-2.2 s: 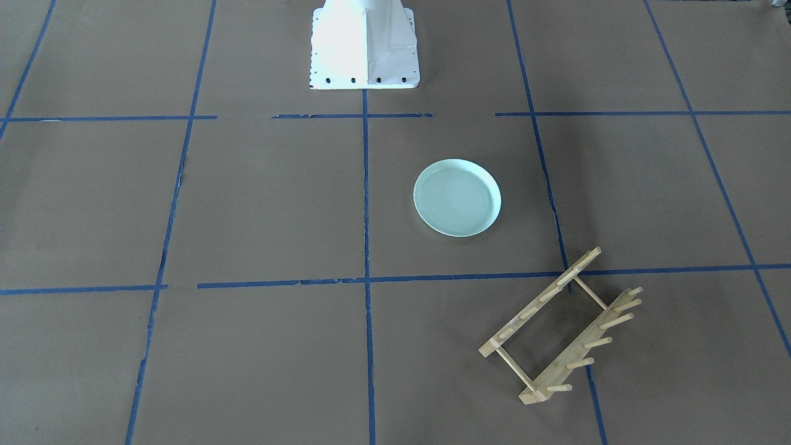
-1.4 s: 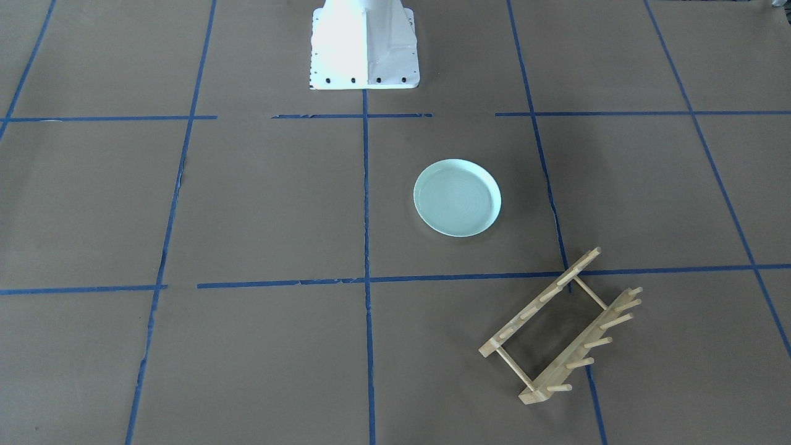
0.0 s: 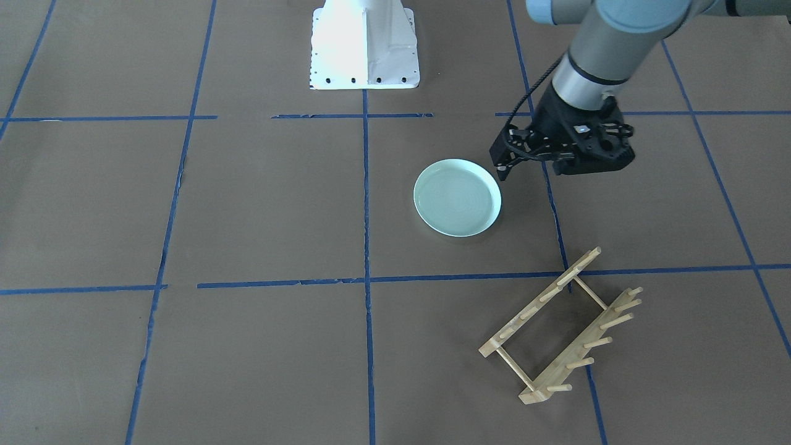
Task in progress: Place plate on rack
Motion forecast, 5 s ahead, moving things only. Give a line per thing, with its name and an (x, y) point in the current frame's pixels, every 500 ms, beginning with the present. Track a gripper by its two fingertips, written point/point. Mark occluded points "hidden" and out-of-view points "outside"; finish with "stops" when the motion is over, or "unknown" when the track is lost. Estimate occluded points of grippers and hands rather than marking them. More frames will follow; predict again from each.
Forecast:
pale green plate: (457, 198) (457, 198) (457, 198) (457, 198) (457, 198) (457, 197) (457, 195) (457, 193) (468, 183) (483, 169) (530, 160)
robot's left gripper: (554, 172)/(503, 177) (496, 166)/(446, 171) (467, 169)/(422, 178) (448, 190)/(407, 199) (440, 197)/(402, 205) (438, 198)/(405, 204) (432, 197)/(405, 202) (423, 198)/(409, 200) (414, 191)/(413, 192) (426, 165)/(425, 165) (472, 152)/(471, 152)

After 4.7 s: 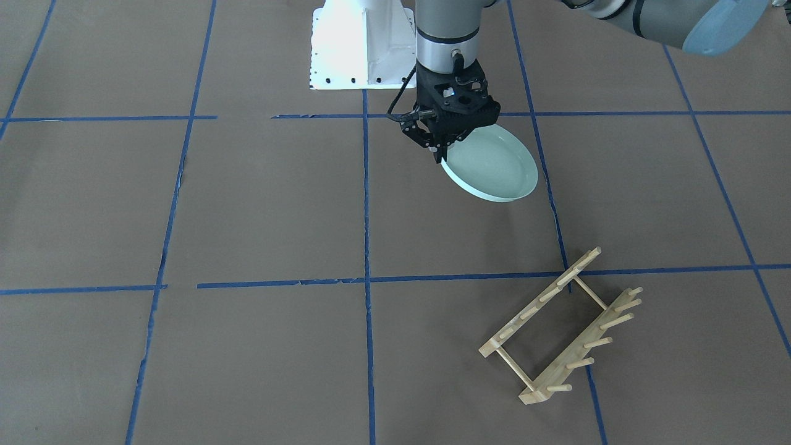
pale green plate: (489, 163) (563, 157) (627, 156) (616, 193) (607, 229) (608, 258) (609, 287) (604, 309) (595, 326) (585, 343) (585, 346)
robot's left gripper: (440, 160)/(439, 161) (510, 145)/(508, 145) (565, 133)/(563, 133) (574, 163)/(572, 162) (581, 198)/(580, 197) (595, 227)/(595, 226) (606, 250)/(606, 249) (621, 287)/(621, 287) (616, 323)/(616, 322) (592, 327)/(593, 326) (593, 327)/(593, 327)

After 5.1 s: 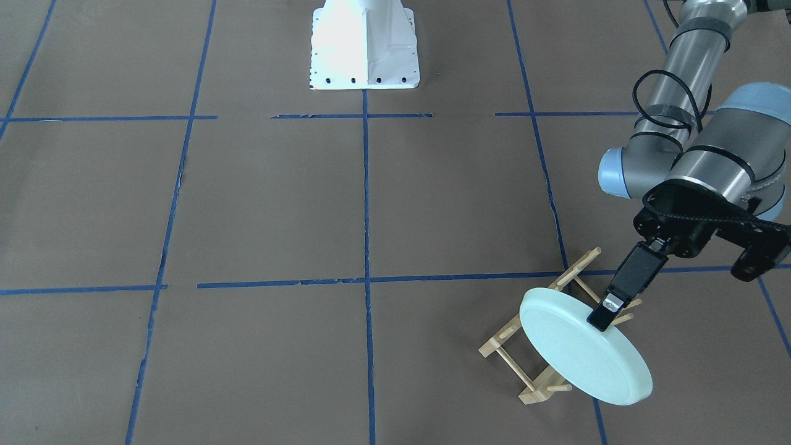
pale green plate: (586, 346) (579, 345) (573, 345) (571, 346) (566, 347) (551, 349) stops
robot's left gripper: (593, 328)/(594, 327) (588, 330)/(588, 330) (578, 331)/(578, 331) (574, 333)/(574, 333) (573, 337)/(573, 337) (574, 334)/(573, 333) (580, 330)/(577, 326) (611, 324)/(600, 314) (683, 288)/(653, 274) (766, 250)/(718, 238) outside/(765, 211)

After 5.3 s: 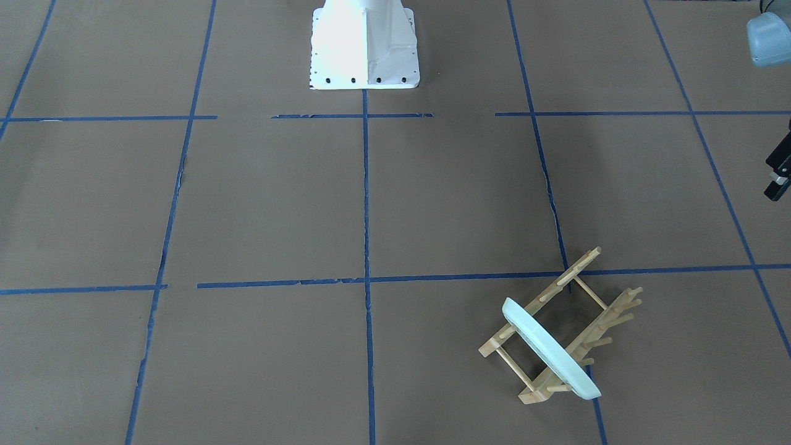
robot's left gripper: outside/(772, 199) outside outside outside outside stops

